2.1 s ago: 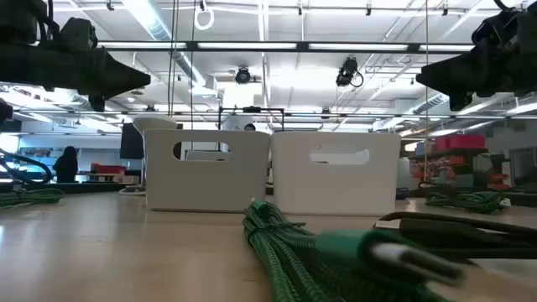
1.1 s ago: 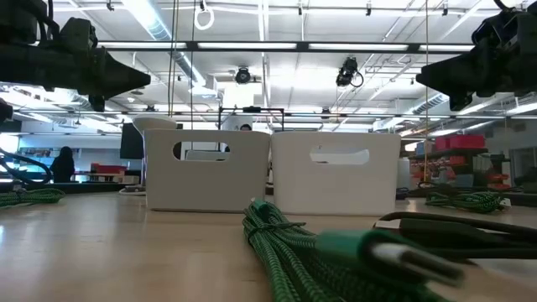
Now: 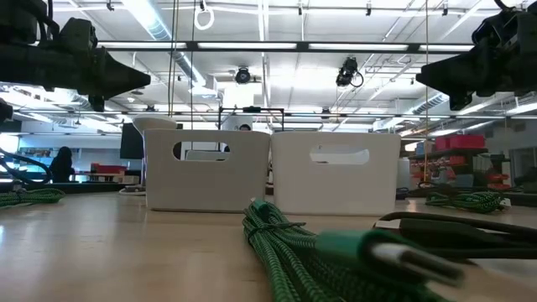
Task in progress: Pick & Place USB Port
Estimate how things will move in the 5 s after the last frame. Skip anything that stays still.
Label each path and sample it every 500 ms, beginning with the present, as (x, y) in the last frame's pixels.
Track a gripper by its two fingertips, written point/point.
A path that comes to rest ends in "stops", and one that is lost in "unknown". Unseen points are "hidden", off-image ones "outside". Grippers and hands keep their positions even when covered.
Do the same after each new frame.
black coiled cable: hidden hidden hidden hidden hidden hidden hidden hidden hidden (323, 112) (313, 82)
robot's left gripper: (150, 82)/(150, 81) (150, 81)/(150, 80) (149, 59)/(149, 57) (188, 22)/(189, 21) (221, 83)/(222, 83) (234, 84)/(235, 84) (237, 80)/(238, 80) (237, 80)/(238, 80) (237, 80)/(238, 80) (238, 79)/(239, 79) (253, 53)/(254, 52)
robot's right gripper: (421, 70)/(416, 77) (423, 36)/(419, 45) (431, 4)/(434, 10) (364, 70)/(369, 67) (364, 133)/(367, 130) (376, 168)/(381, 165) (366, 168)/(380, 165) (362, 187)/(376, 184) (369, 185)/(369, 184) (343, 138)/(343, 138) (322, 50)/(323, 50)

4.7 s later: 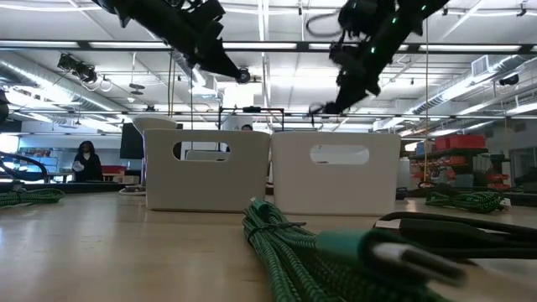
black coiled cable: (323, 112) (307, 63) (290, 14) (287, 0) (280, 3) (276, 2) (257, 34) (233, 75) (197, 101) (204, 131) hidden
robot's left gripper: (241, 75)/(241, 75) (258, 41)/(258, 39) (264, 2)/outside (266, 7)/outside outside outside outside (242, 62)/(242, 60) (204, 94)/(204, 92) (220, 131)/(221, 128) (222, 138)/(226, 128)
robot's right gripper: (334, 109)/(334, 109) (308, 7)/(308, 7) (279, 0)/(279, 0) outside outside/(267, 0) outside (271, 10)/(275, 16) (311, 50)/(320, 50) (316, 53)/(325, 52) stops

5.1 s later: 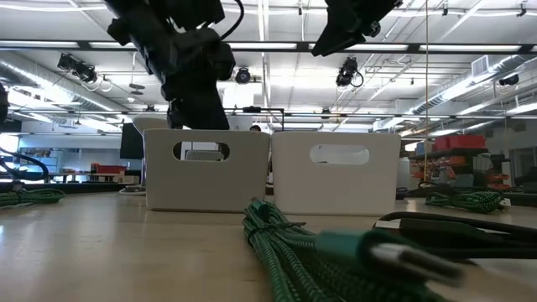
green braided cable: (22, 198) (22, 198) (22, 198) (22, 198) (22, 198) (45, 173) (84, 132) (124, 91) (209, 28) (264, 7) (280, 8)
robot's left gripper: (222, 141)/(227, 131) (208, 130)/(212, 125) (114, 133)/(123, 133) (23, 126)/(50, 131) outside/(9, 166) outside outside (47, 142)/(50, 143) (211, 21)/(213, 21) (273, 5)/(274, 4) (279, 15)/(280, 14)
robot's right gripper: (313, 54)/(322, 54) (315, 58)/(323, 57) (319, 69)/(326, 68) (328, 81)/(335, 78) (330, 82)/(336, 79) (331, 72)/(336, 71) (339, 70)/(337, 74) (339, 72)/(339, 75) (306, 37)/(309, 46) outside/(291, 10) outside

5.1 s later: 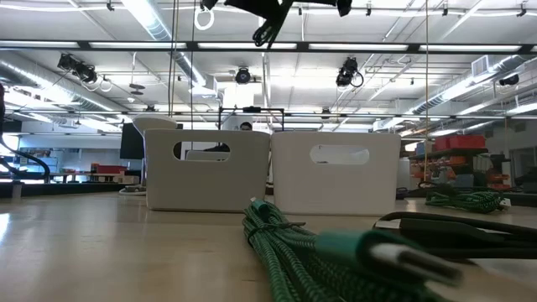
green braided cable: (282, 8) (311, 44) (330, 91) (342, 112) hidden hidden hidden hidden hidden hidden hidden
robot's left gripper: (278, 16)/(280, 15) (263, 29)/(267, 27) (245, 45)/(248, 46) (241, 50)/(245, 51) (241, 50)/(245, 51) (242, 50)/(245, 51) (242, 51)/(245, 51) (245, 51)/(248, 51) (248, 55)/(251, 55) stops
robot's right gripper: outside (312, 41)/(312, 41) (332, 97)/(332, 98) (338, 113)/(339, 114) (338, 112)/(339, 120) (334, 120)/(341, 126) (357, 151)/(363, 146) (372, 159)/(379, 155) (372, 165)/(378, 163) (374, 180)/(377, 177) (378, 202)/(380, 197)

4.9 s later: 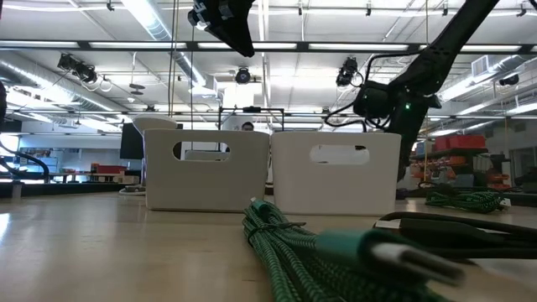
dark purple cable: (384, 194) (387, 194) (356, 131) (361, 55) (356, 31) (346, 66) (340, 92) (342, 98) hidden hidden hidden
robot's right gripper: (378, 197)/(380, 191) (381, 201)/(381, 200) (362, 133)/(362, 133) (362, 53)/(362, 54) (355, 31)/(355, 31) (341, 56)/(341, 57) (335, 88)/(335, 89) (337, 94)/(337, 95) (335, 90)/(338, 99) (356, 100)/(357, 106) (423, 154)/(424, 158)

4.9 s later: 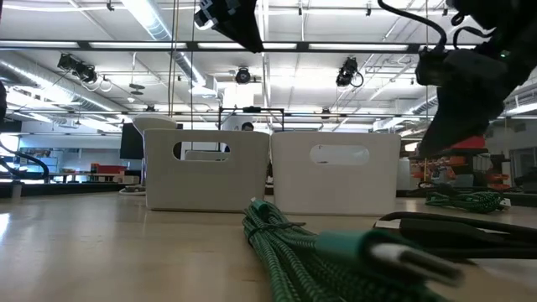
black bundled cable: (441, 190) (441, 190) (433, 169) (418, 134) (404, 99) (368, 10) hidden hidden hidden hidden hidden
robot's left gripper: (257, 51)/(261, 51) (257, 51)/(261, 51) (257, 51)/(261, 51) (257, 51)/(261, 51) (258, 51)/(261, 50) (286, 25)/(291, 23) outside outside outside outside outside
robot's right gripper: (420, 151)/(421, 155) (434, 171)/(437, 173) (441, 196)/(444, 193) (436, 196)/(436, 196) (399, 131)/(400, 131) outside outside outside outside outside outside

